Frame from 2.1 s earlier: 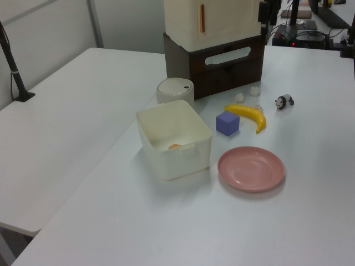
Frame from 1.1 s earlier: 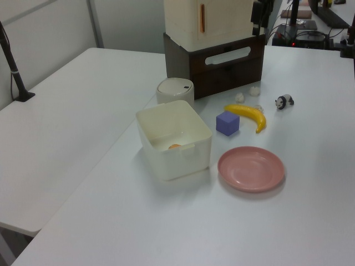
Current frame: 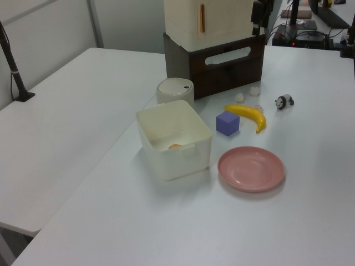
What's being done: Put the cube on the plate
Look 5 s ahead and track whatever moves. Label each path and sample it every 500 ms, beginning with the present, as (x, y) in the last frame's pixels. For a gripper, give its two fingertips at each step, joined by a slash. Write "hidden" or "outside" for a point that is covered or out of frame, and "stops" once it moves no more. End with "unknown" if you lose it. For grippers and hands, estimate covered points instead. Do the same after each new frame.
gripper: (264, 28)/(256, 35) (264, 30)/(256, 37) (266, 32)/(258, 40) (266, 33)/(258, 41) (264, 33)/(257, 41) (266, 31)/(258, 39) (265, 32)/(258, 40) (263, 39)/(256, 48) (253, 62)/(244, 73) (246, 87)/(235, 98) (238, 111)/(228, 123)

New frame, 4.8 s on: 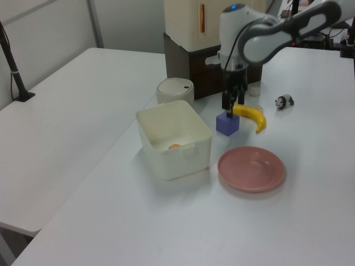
purple cube: (227, 123) (227, 123) (229, 123) (237, 123) (243, 146) (248, 164) (247, 169) stops
gripper: (241, 104)/(231, 116) (234, 119)/(222, 131) (232, 125)/(224, 133) (243, 121)/(237, 130) (249, 146)/(243, 157) (253, 162)/(247, 176) (251, 153)/(242, 170) (246, 135)/(233, 151) (242, 106)/(227, 119) (250, 67)/(237, 77) (273, 35)/(261, 42)

